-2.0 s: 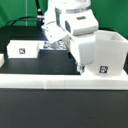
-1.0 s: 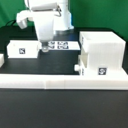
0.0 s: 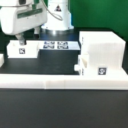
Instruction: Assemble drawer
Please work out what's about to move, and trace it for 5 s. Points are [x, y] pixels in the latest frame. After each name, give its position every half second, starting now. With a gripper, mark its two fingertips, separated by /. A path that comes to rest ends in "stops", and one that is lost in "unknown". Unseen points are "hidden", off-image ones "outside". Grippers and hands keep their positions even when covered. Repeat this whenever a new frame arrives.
white drawer with knob: [23, 49] [23, 49] [23, 49] [23, 49] [23, 49] [23, 49] [23, 49] [24, 49] [24, 49] [31, 48] [38, 47]
gripper: [24, 45]/[34, 40] [22, 45]/[38, 40] [22, 44]/[41, 42] [25, 45]/[43, 44] [26, 46]/[43, 45] [28, 52]/[45, 51] [30, 52]/[43, 51] [36, 51]/[37, 51] [36, 51]/[38, 51] [44, 44]/[45, 44] [44, 46]/[45, 45]

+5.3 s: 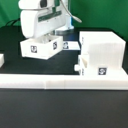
white drawer with knob: [42, 47] [51, 48] [58, 49] [63, 51] [65, 52] [65, 53] [65, 54] [66, 54] [69, 54] [72, 54] [71, 54]
gripper: [47, 46]/[48, 45] [47, 46]/[47, 46] [54, 48]/[54, 48] [55, 49]/[55, 49] [61, 51]/[61, 50] [60, 51]/[60, 50] [60, 51]/[60, 51] [61, 52]/[61, 51] [65, 52]/[65, 51] [65, 52]/[65, 51] [66, 52]/[66, 52]

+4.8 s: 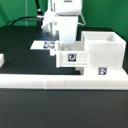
white drawer with knob: [72, 54] [70, 55] [71, 55] [70, 55] [69, 56] [63, 56] [58, 55] [61, 54] [63, 54] [67, 54] [70, 55]
gripper: [66, 52]/[66, 51] [66, 53]/[66, 53] [67, 53]/[67, 53] [66, 54]/[66, 53] [65, 54]/[65, 53] [61, 55]/[61, 54] [53, 53]/[54, 53] [58, 52]/[58, 51] [59, 52]/[59, 52] [62, 53]/[62, 52] [65, 53]/[65, 52]

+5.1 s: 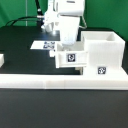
white drawer with knob: [71, 55] [72, 55] [73, 55] [74, 55] [74, 55] [74, 55] [74, 55] [74, 55] [74, 55] [75, 55] [79, 54]
gripper: [65, 53]/[65, 52] [65, 53]/[65, 52] [69, 53]/[69, 52] [71, 53]/[71, 53] [70, 53]/[70, 53] [70, 53]/[70, 53] [71, 46]/[70, 41] [53, 39]/[53, 34] [46, 43]/[46, 37] [42, 53]/[42, 45] [56, 54]/[57, 46]

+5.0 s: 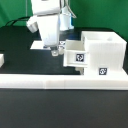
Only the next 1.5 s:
white drawer with knob: [79, 54] [93, 55] [97, 55] [97, 55]
gripper: [56, 54]/[57, 46] [71, 55]/[72, 46] [65, 53]/[67, 44] [53, 52]/[57, 43]

